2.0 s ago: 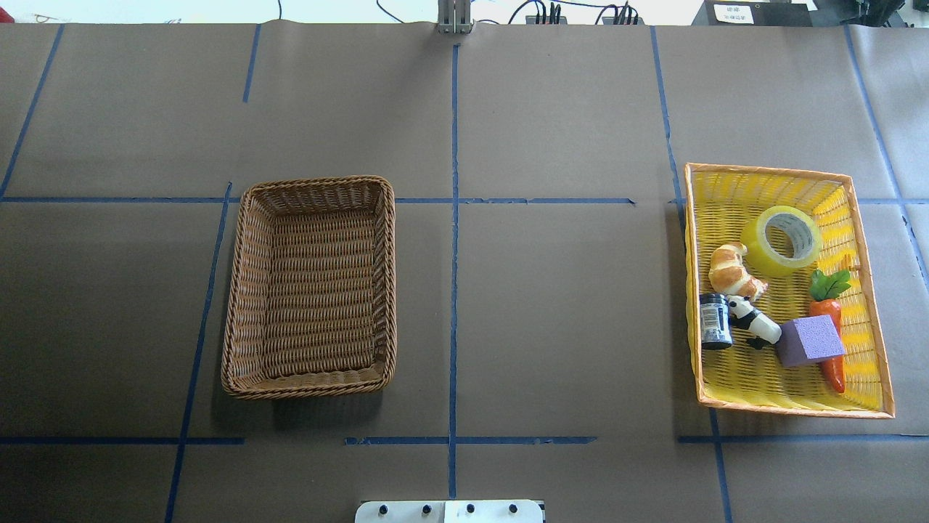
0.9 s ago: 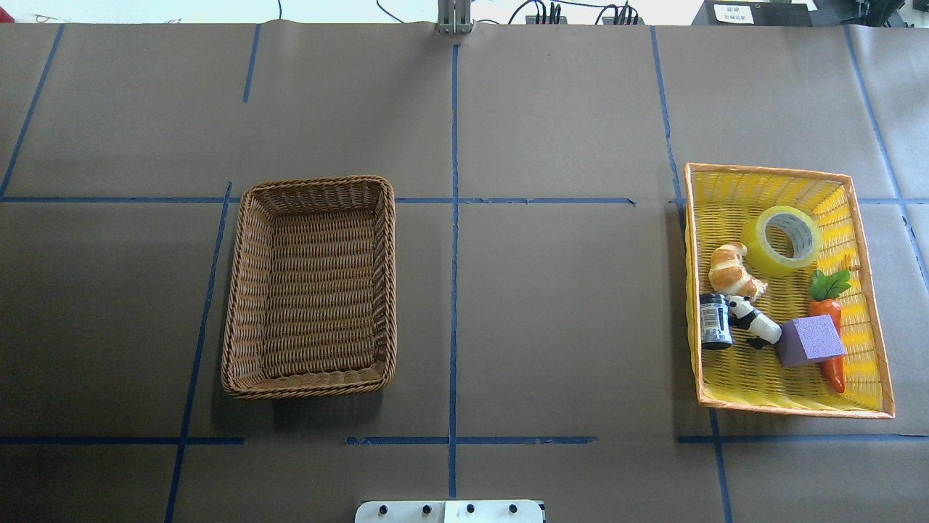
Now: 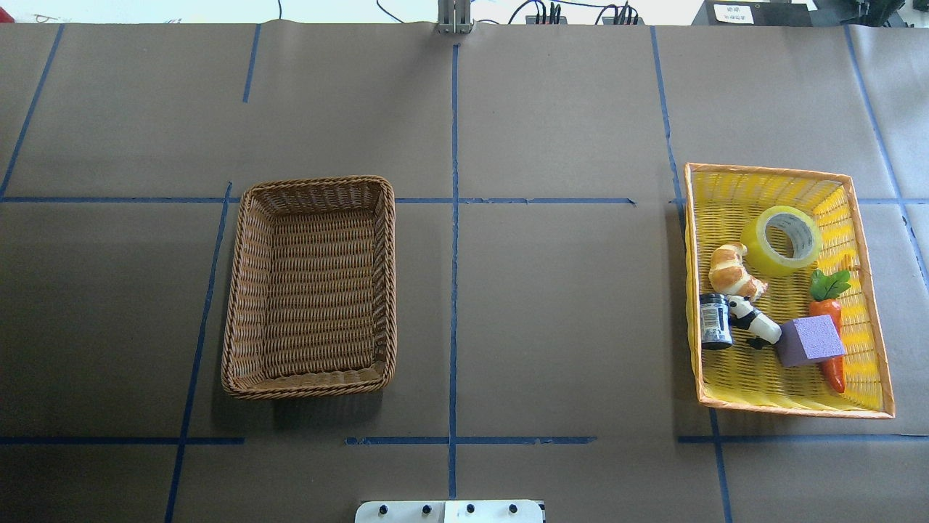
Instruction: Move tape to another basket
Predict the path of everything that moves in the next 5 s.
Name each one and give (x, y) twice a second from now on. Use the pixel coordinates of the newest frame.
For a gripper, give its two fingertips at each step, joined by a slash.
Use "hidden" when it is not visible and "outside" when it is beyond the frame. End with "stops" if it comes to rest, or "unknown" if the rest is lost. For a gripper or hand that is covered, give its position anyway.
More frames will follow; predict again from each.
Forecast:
yellow tape roll: (781, 240) (781, 240) (781, 240) (781, 240) (781, 240) (781, 240) (781, 240) (781, 241) (781, 242) (785, 196) (722, 169)
robot's right gripper: outside outside (904, 196)/outside (822, 214)/(876, 218) (795, 222)/(848, 225) (784, 232)/(836, 234) (783, 245)/(835, 247) (788, 252)/(825, 253) (795, 250)/(806, 250) (797, 203)/(808, 203) (745, 154)/(756, 157)

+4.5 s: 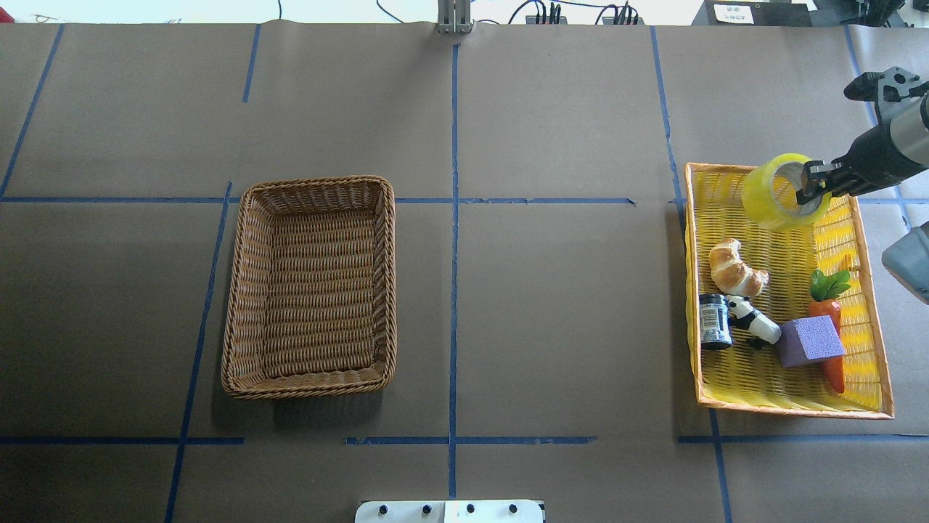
yellow tape roll: (785, 192) (716, 167) (647, 143) (599, 149) (558, 167) (529, 218) (491, 278) (455, 323) (434, 342) (409, 349) (397, 351)
robot's left gripper: outside outside outside outside (51, 217)/(88, 194) (113, 238)/(139, 203) (198, 263)/(205, 213) (293, 292)/(296, 235) (343, 323)/(348, 261) (361, 334)/(367, 269) (383, 340)/(389, 273)
robot's right gripper: (796, 198)/(807, 199) (739, 151)/(750, 155) (656, 155)/(665, 162) (592, 170)/(599, 179) (556, 190)/(562, 200) (525, 237)/(529, 246) (491, 297)/(495, 305) (446, 343)/(450, 350) (430, 357)/(435, 364) (406, 365)/(412, 372) (396, 368)/(402, 376)

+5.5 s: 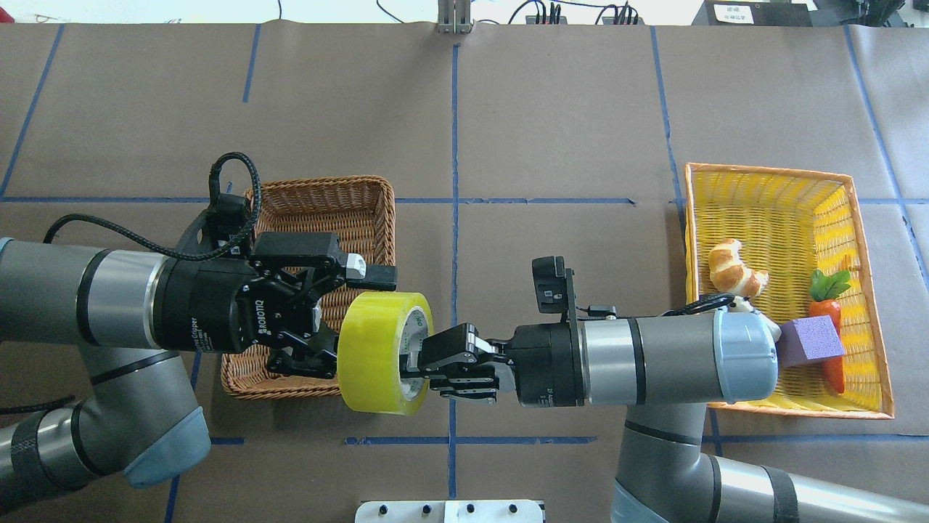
yellow tape roll: (385, 353) (387, 355) (369, 348) (319, 310) (301, 283) (306, 284) (302, 278) (307, 284) (308, 292) stops
robot's left gripper: (389, 349)/(396, 283) (401, 341)/(406, 300) (400, 327)/(400, 327) (329, 274)/(329, 274) (325, 254)/(325, 254) (338, 268)/(338, 268) (335, 267)/(335, 266) (341, 281)/(342, 281) (339, 295)/(339, 295) (310, 286)/(331, 288) (252, 248)/(312, 252)
robot's right gripper: (386, 367)/(392, 374) (382, 364)/(398, 383) (386, 356)/(412, 389) (397, 336)/(424, 369) (480, 221)/(517, 251) (592, 116)/(636, 142) (659, 102)/(713, 108) (756, 133)/(816, 121) (856, 151)/(912, 143) (910, 171)/outside outside

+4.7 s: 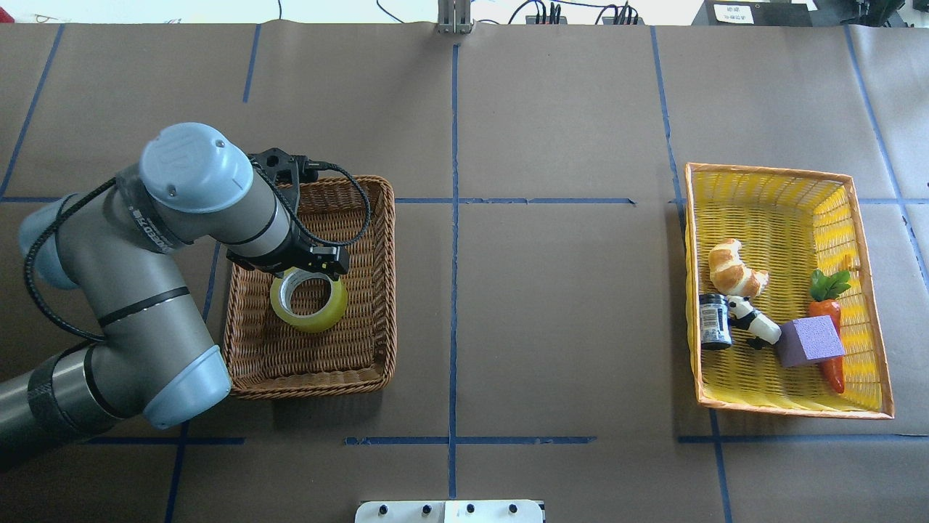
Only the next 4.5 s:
robot's left gripper: (291, 276)/(329, 278) (231, 232)/(292, 237) (125, 205)/(186, 212) outside/(18, 178) outside outside outside stops

